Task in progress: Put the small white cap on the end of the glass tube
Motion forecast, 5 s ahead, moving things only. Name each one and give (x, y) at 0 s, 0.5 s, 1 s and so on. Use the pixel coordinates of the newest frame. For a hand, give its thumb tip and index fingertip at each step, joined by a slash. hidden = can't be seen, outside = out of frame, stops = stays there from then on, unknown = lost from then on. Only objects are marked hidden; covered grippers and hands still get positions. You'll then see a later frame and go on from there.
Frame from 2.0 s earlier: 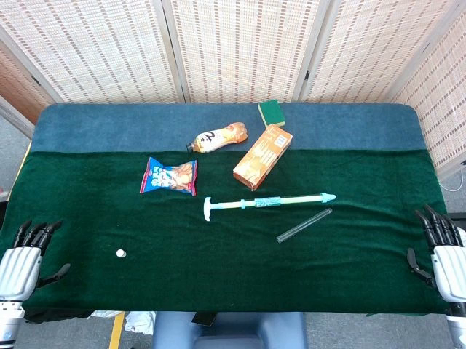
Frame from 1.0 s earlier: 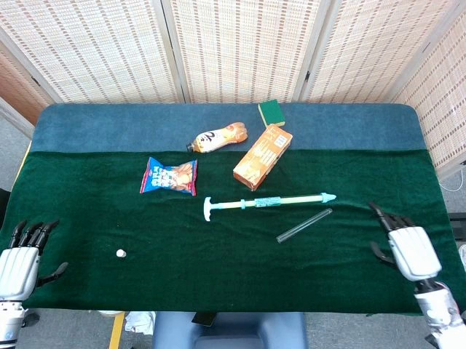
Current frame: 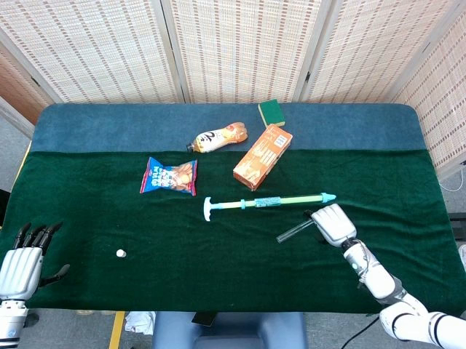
clear glass tube: (304, 225) (304, 225) (303, 224) (303, 224) (304, 221) (320, 209) (335, 209) (338, 212) stops
left robot hand: (68, 265)/(62, 223) (68, 267)/(61, 225) (67, 268)/(60, 225) (66, 268)/(59, 225) (69, 262)/(64, 223) (88, 251)/(89, 224) (108, 254)/(113, 231) (117, 258)/(123, 241) (121, 259)/(125, 245) stops
right robot hand: (316, 232)/(306, 213) (310, 227)/(302, 210) (307, 226)/(299, 212) (306, 227)/(298, 212) (307, 225)/(300, 210) (325, 214)/(318, 199) (339, 215)/(333, 200) (340, 217)/(334, 203) stops

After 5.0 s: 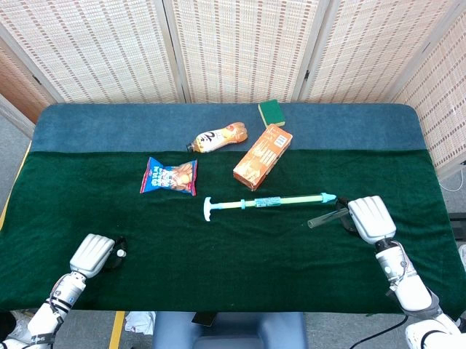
clear glass tube: (341, 212) (341, 213) (340, 213) (331, 215) (293, 225) (255, 231) (223, 234) (208, 235) (206, 235) stops
small white cap: (121, 253) (121, 253) (122, 252) (122, 245) (121, 225) (130, 221) (149, 228) (165, 233) (173, 234) (176, 235) (177, 235)
left robot hand: (121, 259)/(125, 246) (120, 258)/(124, 246) (120, 256)/(124, 246) (120, 250)/(122, 239) (118, 230)/(119, 219) (125, 227)/(126, 216) (144, 234)/(146, 222) (160, 238)/(163, 226) (168, 239)/(172, 228) (171, 240)/(175, 229) (173, 240)/(177, 229)
right robot hand: (342, 218)/(337, 204) (342, 218)/(337, 204) (342, 218)/(337, 204) (332, 220)/(327, 207) (291, 232)/(286, 218) (250, 238)/(244, 226) (218, 240)/(213, 228) (204, 241)/(199, 228) (201, 241)/(196, 229) stops

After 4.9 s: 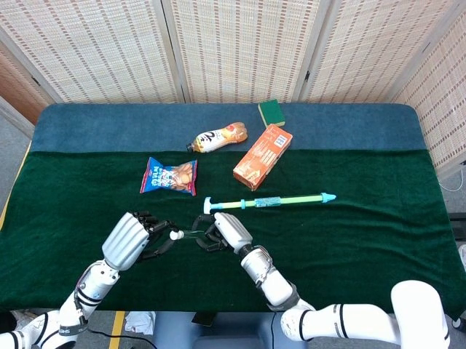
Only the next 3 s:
clear glass tube: (205, 234) (203, 235) (204, 236) (229, 231) (247, 231) (252, 233) (253, 233)
small white cap: (177, 235) (178, 236) (176, 238) (201, 239) (219, 241) (226, 244) (226, 245)
left robot hand: (173, 240)/(176, 229) (174, 241)/(178, 230) (168, 241)/(181, 215) (149, 241)/(155, 203) (139, 242)/(142, 198) (135, 243)/(136, 199) (120, 240)/(118, 196)
right robot hand: (198, 240)/(193, 229) (196, 241)/(191, 230) (198, 241)/(192, 231) (230, 236)/(226, 221) (251, 235)/(246, 217) (258, 238)/(252, 219) (269, 231)/(262, 210)

